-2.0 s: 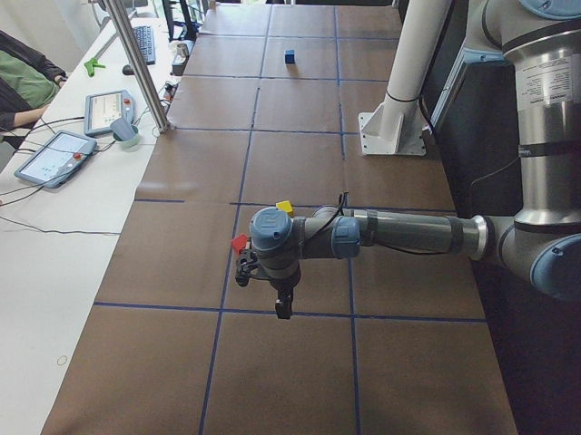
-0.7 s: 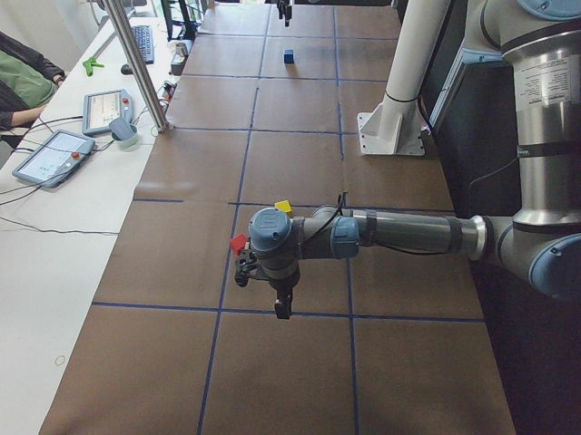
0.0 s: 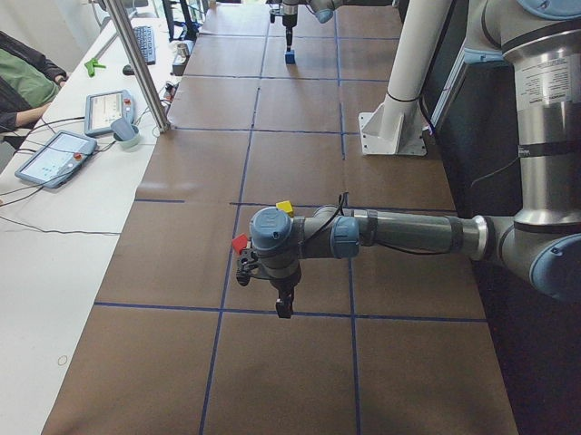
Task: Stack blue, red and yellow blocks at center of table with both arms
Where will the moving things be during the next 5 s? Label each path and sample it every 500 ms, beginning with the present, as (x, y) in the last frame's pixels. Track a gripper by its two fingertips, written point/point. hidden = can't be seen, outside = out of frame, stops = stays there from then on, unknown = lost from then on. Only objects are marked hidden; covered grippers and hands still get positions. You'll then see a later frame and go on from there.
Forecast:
blue block: (290, 56) (290, 56) (288, 58) (282, 65) (280, 86) (282, 115) (283, 126) stops
robot's left gripper: (290, 312)/(294, 281) (290, 312)/(294, 281) (290, 312)/(294, 281) (289, 312)/(294, 280) (288, 311)/(294, 279) (288, 311)/(293, 279) (288, 311)/(294, 280) (289, 311)/(294, 280) (287, 309)/(292, 278) (283, 304)/(289, 273) (258, 285)/(269, 256)
robot's right gripper: (287, 50)/(287, 41) (291, 58)/(290, 48) (290, 61)/(289, 54) (283, 64)/(282, 59) (278, 95)/(279, 89) (281, 127)/(282, 120) (284, 135)/(285, 127) (283, 135)/(285, 122) (267, 110)/(269, 97) (259, 65)/(258, 54) (275, 24)/(269, 16)

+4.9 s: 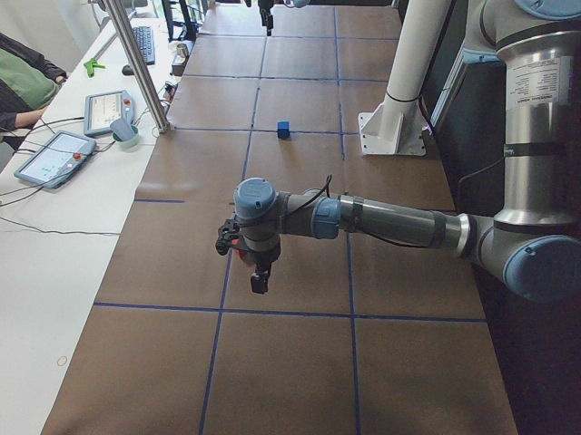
red block: (241, 245) (241, 245) (241, 245) (241, 245) (241, 245) (242, 245) (243, 245) (243, 236) (243, 222) (248, 201) (266, 163)
robot's left gripper: (264, 289)/(274, 260) (248, 276)/(261, 248) (247, 261)/(264, 238) (238, 252)/(257, 235) (238, 245)/(258, 229) (233, 248)/(253, 232) (236, 251)/(256, 235) (239, 251)/(254, 239) (232, 240)/(243, 231) (243, 209)/(249, 197) (264, 162)/(264, 152)
robot's right gripper: (269, 35)/(264, 26) (294, 4)/outside outside stops

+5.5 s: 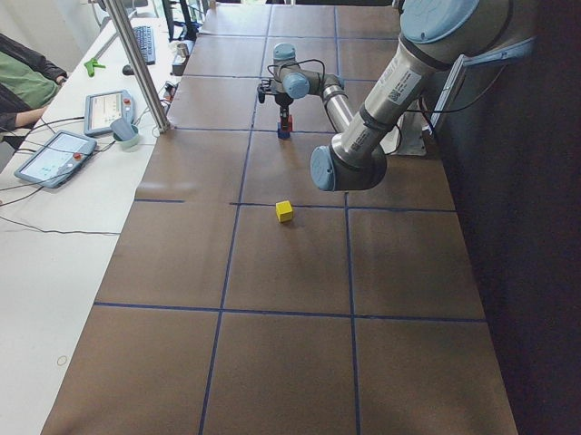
robot's left gripper: (284, 131)/(284, 123) (285, 127)/(285, 119) (285, 126)/(285, 118) (284, 128)/(285, 120) (284, 128)/(284, 120) (280, 126)/(281, 118) (281, 127)/(281, 119) (281, 127)/(282, 115) (273, 124)/(275, 110) (267, 152)/(274, 135) (282, 183)/(281, 165)

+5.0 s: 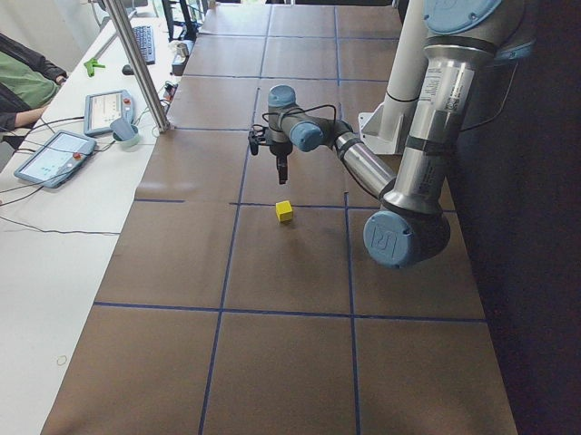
yellow block: (284, 211) (284, 211) (284, 211) (284, 204) (282, 180) (280, 156) (279, 136) (279, 118) (279, 107) stops
robot's left gripper: (282, 184)/(280, 166) (282, 207)/(277, 189) (290, 212)/(284, 193) (290, 218)/(286, 200) (289, 216)/(287, 204) (284, 177)/(283, 167) (283, 134)/(284, 125) (283, 116)/(285, 107) stops

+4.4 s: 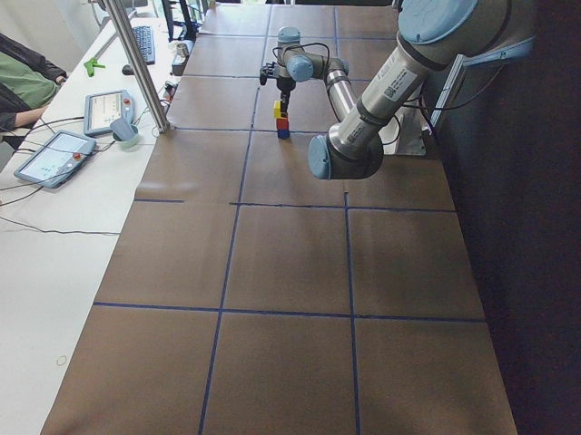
robot's left gripper: (284, 118)/(286, 110) (285, 117)/(286, 110) (285, 118)/(286, 110) (285, 118)/(286, 108) (283, 115)/(286, 101) (272, 134)/(279, 119) (262, 187)/(272, 169) (269, 267)/(279, 240) (280, 297)/(287, 267) (286, 314)/(291, 282) (287, 314)/(292, 283)

